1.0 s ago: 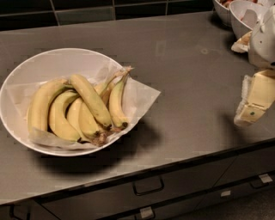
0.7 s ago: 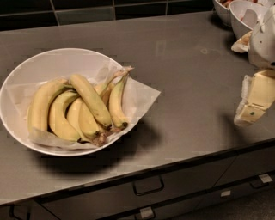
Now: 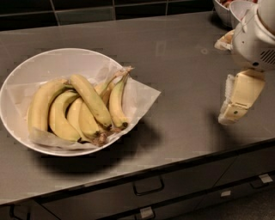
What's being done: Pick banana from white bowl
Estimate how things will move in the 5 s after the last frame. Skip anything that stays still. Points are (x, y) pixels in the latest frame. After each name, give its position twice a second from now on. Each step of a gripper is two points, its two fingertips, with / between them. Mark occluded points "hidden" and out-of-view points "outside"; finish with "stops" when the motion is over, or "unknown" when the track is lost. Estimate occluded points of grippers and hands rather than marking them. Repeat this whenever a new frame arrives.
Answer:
robot gripper with cream fingers: (222, 122)/(216, 46) (209, 122)/(201, 47) (197, 122)/(186, 47) (172, 125)/(162, 47) (163, 126)/(154, 47) (146, 130)/(146, 53) (130, 134)/(141, 66) (105, 135)/(120, 68) (81, 137)/(99, 70) (78, 136)/(96, 69) (76, 136)/(95, 70)

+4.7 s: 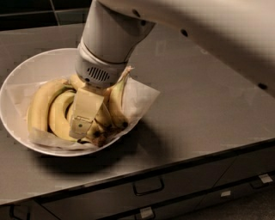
robot gripper with cream fingers: (76, 136)/(94, 68) (77, 136)/(96, 71) (75, 133)/(94, 72) (71, 130)/(91, 72) (67, 126)/(88, 71) (79, 123)/(98, 76) (82, 118)/(100, 78) (79, 114)/(98, 80) (80, 110)/(96, 84) (83, 106)/(94, 89) (83, 104)/(93, 90)

